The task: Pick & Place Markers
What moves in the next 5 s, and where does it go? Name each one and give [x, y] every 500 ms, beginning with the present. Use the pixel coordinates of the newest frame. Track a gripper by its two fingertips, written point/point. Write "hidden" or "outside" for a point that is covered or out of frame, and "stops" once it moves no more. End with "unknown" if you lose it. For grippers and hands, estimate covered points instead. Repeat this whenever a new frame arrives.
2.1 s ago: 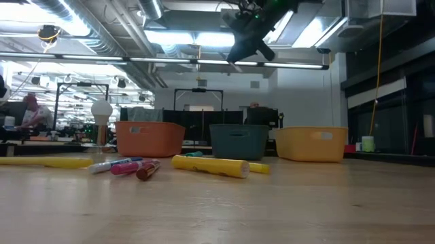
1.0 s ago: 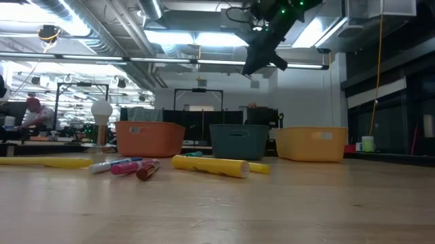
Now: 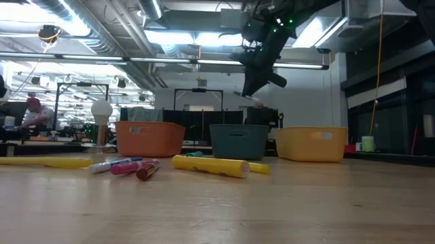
white marker: [247, 96] [245, 108] [243, 118] hidden hidden hidden hidden hidden hidden hidden hidden
robot's right gripper: [245, 96]/[246, 96] [243, 110]/[244, 110] [241, 119]/[242, 120] [240, 128]/[242, 129] [241, 137]/[242, 138] [239, 142]/[243, 143] [236, 141]/[245, 143] [231, 128]/[240, 130] [232, 98]/[240, 101] [231, 69]/[238, 73] [231, 42]/[237, 48]

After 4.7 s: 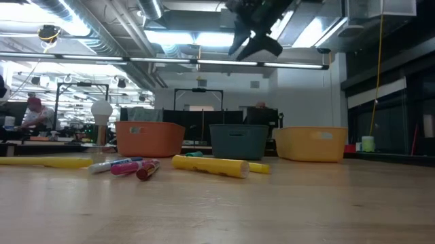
robot's right gripper: [231, 55]/[237, 61] [229, 37]/[235, 44] [223, 16]/[229, 26] [223, 7]/[229, 18] [222, 19]/[229, 30] [214, 35]/[222, 45] [199, 23]/[208, 34] [198, 17]/[206, 28] [200, 16]/[207, 27] [205, 15]/[213, 28] [228, 39]/[235, 50]

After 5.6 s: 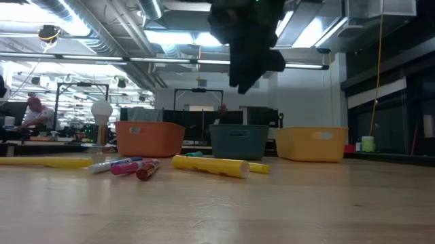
robot's right gripper: [234, 86]/[241, 92] [237, 121]/[244, 124] [235, 148]/[243, 149] [230, 155]/[239, 155] [230, 165]/[241, 164] [234, 165]/[238, 164] [237, 174]/[237, 174] [223, 156]/[228, 156] [218, 146]/[228, 146] stops

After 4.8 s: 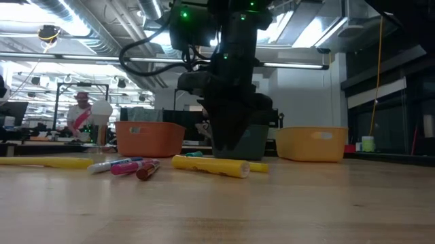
slim yellow highlighter: [231, 164] [231, 164] [231, 164] [231, 164] [231, 164] [231, 164] [234, 164] [235, 163] [235, 163] [227, 147] [219, 100]
robot's right gripper: [221, 148]/[231, 148] [217, 148]/[227, 149] [213, 147]/[231, 149] [215, 155]/[233, 156] [221, 166]/[238, 165] [225, 172]/[241, 169] [232, 172]/[237, 171] [233, 172]/[235, 172] [232, 167]/[234, 167] [224, 154]/[226, 154] [217, 99]/[219, 100]

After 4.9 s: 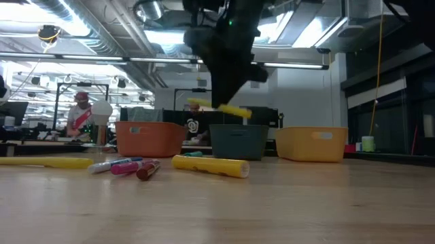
slim yellow highlighter: [220, 107] [219, 71] [222, 39] [228, 9] hidden hidden hidden hidden hidden hidden hidden
robot's right gripper: [218, 107]/[219, 108] [217, 71]/[218, 72] [220, 41]/[221, 42] [228, 10]/[229, 12] outside outside outside outside outside outside outside

